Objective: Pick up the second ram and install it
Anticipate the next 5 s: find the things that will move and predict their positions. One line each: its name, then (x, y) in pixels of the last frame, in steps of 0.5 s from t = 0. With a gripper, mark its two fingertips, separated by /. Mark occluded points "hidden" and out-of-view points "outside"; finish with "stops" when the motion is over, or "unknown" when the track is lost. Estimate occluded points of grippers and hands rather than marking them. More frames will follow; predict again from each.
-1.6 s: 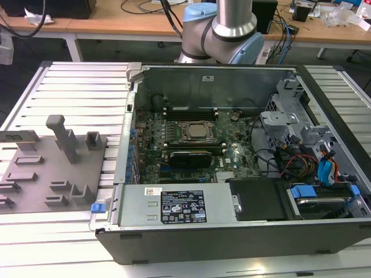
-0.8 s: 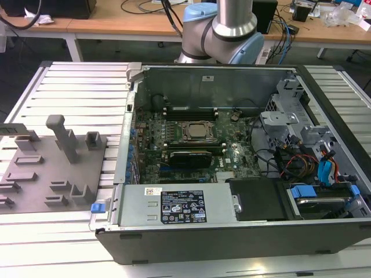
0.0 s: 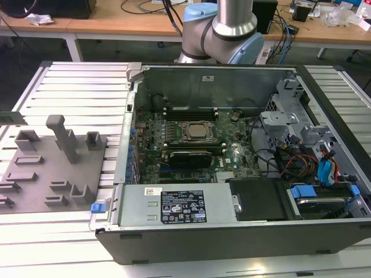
green RAM stick: (9, 118) (9, 115) (9, 111) (12, 109) (19, 109) (26, 109) (34, 109) (46, 109) (60, 109) (73, 109) (85, 109)
black two-finger gripper: outside outside outside outside outside outside (29, 113)/(31, 109) (45, 113)/(47, 109) (59, 113)/(61, 109) (73, 113)/(74, 109) (85, 113)/(86, 109)

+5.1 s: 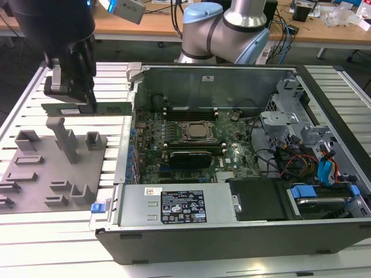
green RAM stick: (88, 109) (100, 109) (113, 109) (126, 109) (137, 109) (147, 109) (157, 109) (168, 109) (178, 109) (189, 109) (200, 109)
black two-finger gripper: (87, 113)/(88, 109) (99, 113)/(100, 109) (112, 113)/(113, 109) (125, 113)/(126, 109) (136, 113)/(137, 109) (147, 113)/(147, 109) (158, 113)/(158, 109) (169, 113)/(169, 109) (180, 113)/(180, 109) (191, 113)/(191, 109) (202, 113)/(202, 109)

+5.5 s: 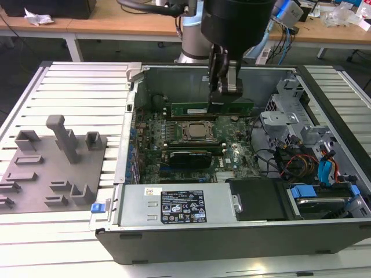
green RAM stick: (212, 109) (223, 109) (234, 109) (241, 109) (250, 109) (261, 109) (272, 109) (284, 109) (295, 109) (305, 109) (314, 109)
black two-finger gripper: (213, 113)/(213, 109) (225, 113)/(224, 109) (237, 113)/(236, 109) (243, 113)/(242, 109) (252, 113)/(251, 109) (263, 113)/(262, 109) (274, 113)/(273, 109) (286, 113)/(285, 109) (298, 113)/(296, 109) (308, 113)/(307, 109) (317, 113)/(315, 109)

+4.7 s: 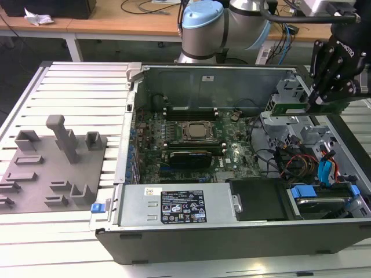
green RAM stick: (310, 109) (317, 109) (326, 109) (335, 109) (337, 109) (340, 109) (333, 109) (316, 108) (303, 107) (283, 103) (270, 102)
black two-finger gripper: (312, 113)/(311, 109) (320, 113)/(318, 109) (329, 113)/(327, 109) (339, 113)/(336, 109) (341, 113)/(339, 109) (343, 112)/(341, 109) (337, 112)/(334, 109) (319, 112)/(317, 108) (306, 110)/(304, 107) (285, 107)/(283, 104) (271, 106)/(270, 103)

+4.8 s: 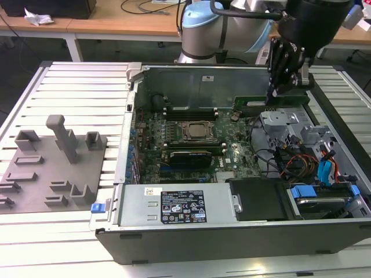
green RAM stick: (271, 101) (269, 104) (268, 106) (266, 109) (264, 111) (256, 111) (248, 112) (241, 112) (238, 112) (234, 113) (231, 113)
black two-finger gripper: (272, 105)/(271, 102) (270, 108)/(269, 104) (269, 110)/(268, 107) (267, 112)/(266, 109) (265, 115)/(264, 111) (258, 115)/(257, 111) (250, 115)/(249, 112) (243, 115)/(242, 112) (240, 116)/(239, 112) (236, 116)/(235, 113) (233, 117)/(232, 113)

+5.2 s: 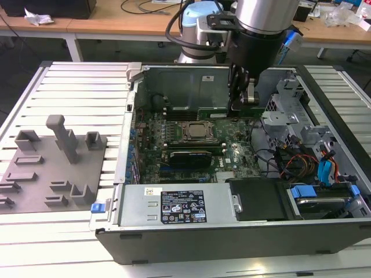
green RAM stick: (231, 114) (230, 116) (229, 119) (229, 121) (228, 122) (228, 124) (227, 125) (227, 127) (226, 129) (226, 131) (225, 132)
black two-finger gripper: (232, 117)/(232, 114) (232, 119)/(231, 116) (231, 122)/(230, 119) (230, 124)/(230, 120) (230, 125)/(229, 122) (229, 127)/(229, 123) (229, 128)/(228, 125) (228, 130)/(228, 126) (228, 132)/(227, 128) (227, 134)/(226, 130) (227, 135)/(226, 131)

